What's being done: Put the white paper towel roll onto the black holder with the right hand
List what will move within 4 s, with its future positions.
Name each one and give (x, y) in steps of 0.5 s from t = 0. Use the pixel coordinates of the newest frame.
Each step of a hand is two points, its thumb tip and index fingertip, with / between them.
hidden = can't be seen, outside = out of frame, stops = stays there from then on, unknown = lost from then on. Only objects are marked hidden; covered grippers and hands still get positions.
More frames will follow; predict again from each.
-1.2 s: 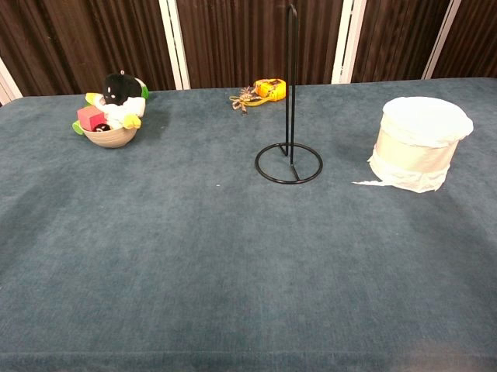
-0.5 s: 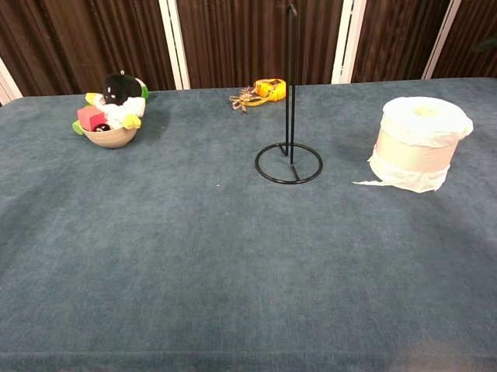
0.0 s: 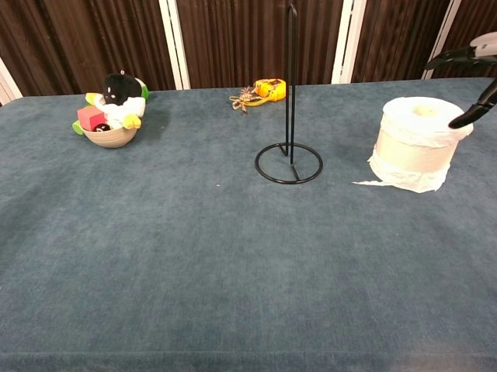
white paper towel roll: (419, 144) (419, 144) (415, 116) (408, 73) hidden (306, 10) (297, 62) (292, 131) (291, 137)
right robot hand: (450, 126)/(426, 68) (433, 143)/(412, 93) (425, 119)/(417, 67) (419, 77)/(426, 20) outside outside outside outside outside

